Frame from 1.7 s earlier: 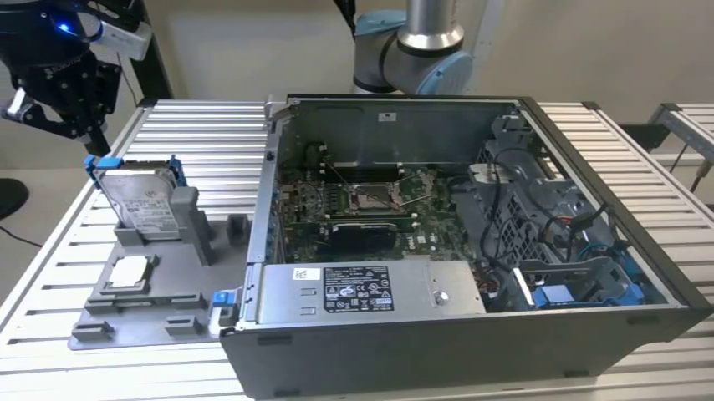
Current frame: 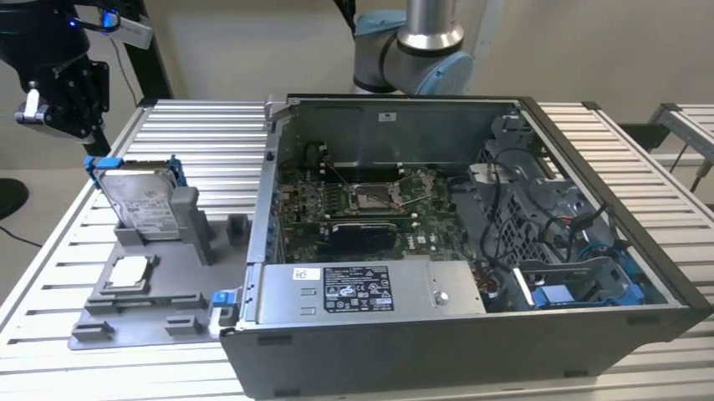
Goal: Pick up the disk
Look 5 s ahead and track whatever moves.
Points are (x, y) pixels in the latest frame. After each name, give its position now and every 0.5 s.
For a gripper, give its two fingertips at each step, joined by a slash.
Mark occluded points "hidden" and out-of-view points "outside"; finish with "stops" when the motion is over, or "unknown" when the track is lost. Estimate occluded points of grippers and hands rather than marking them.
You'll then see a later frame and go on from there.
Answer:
gripper: (101, 152)/(101, 152) (102, 153)/(102, 153) (102, 153)/(102, 153) (109, 123)/(84, 168) (109, 123)/(85, 168) (110, 123)/(86, 168) (113, 125)/(91, 169) (116, 128)/(96, 173) (114, 133)/(96, 178) (117, 138)/(99, 183) (120, 143)/(103, 188)

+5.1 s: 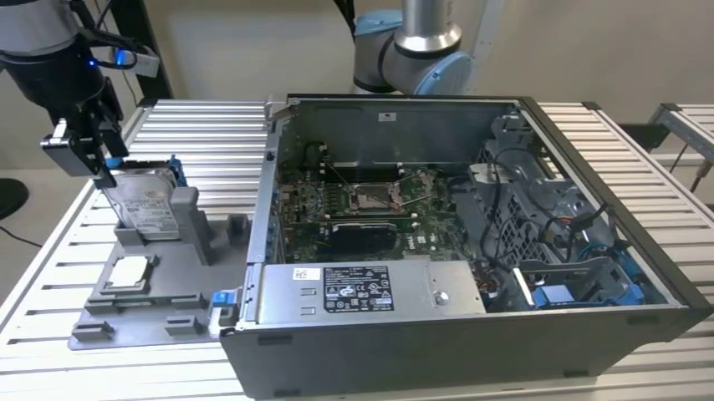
gripper: (120, 144)/(104, 189) (123, 148)/(107, 193) (125, 153)/(110, 198) (128, 157)/(114, 202) stops

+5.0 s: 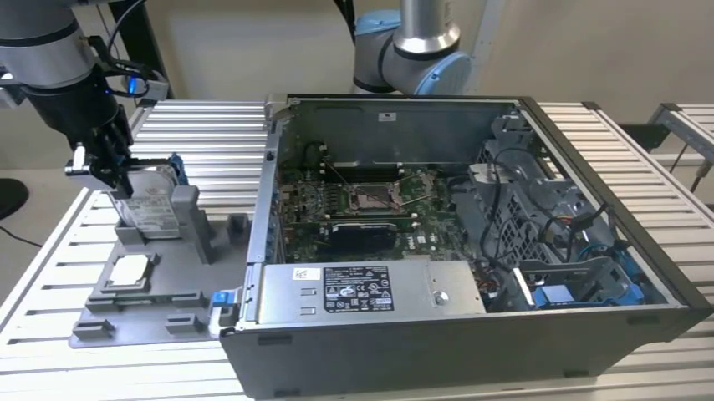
gripper: (130, 159)/(116, 204) (130, 159)/(116, 204) (129, 161)/(115, 206) (127, 178)/(122, 195) (126, 189)/(126, 189) stops

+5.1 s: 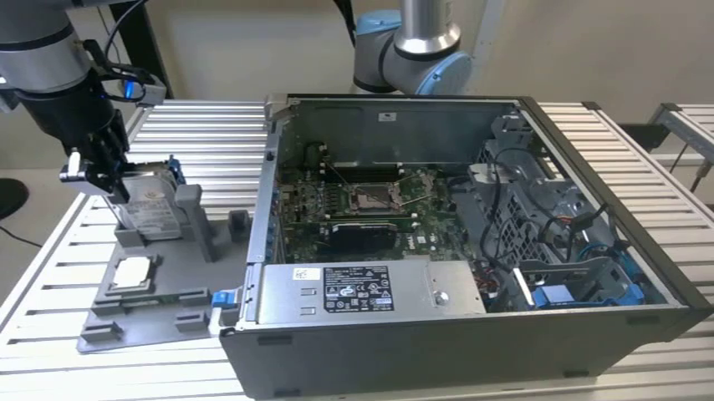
hard disk in blue caddy: (144, 200) (144, 200) (144, 198) (142, 196) (139, 189) (135, 180) (134, 179) (134, 178) (133, 176) (131, 173) (131, 170)
gripper: (124, 192)/(124, 192) (124, 192)/(124, 192) (124, 191)/(124, 191) (122, 188)/(122, 188) (117, 179)/(117, 179) (111, 167)/(111, 167) (110, 165)/(110, 165) (110, 165)/(110, 165) (109, 163)/(109, 163) (106, 160)/(106, 160) (108, 157)/(108, 157)

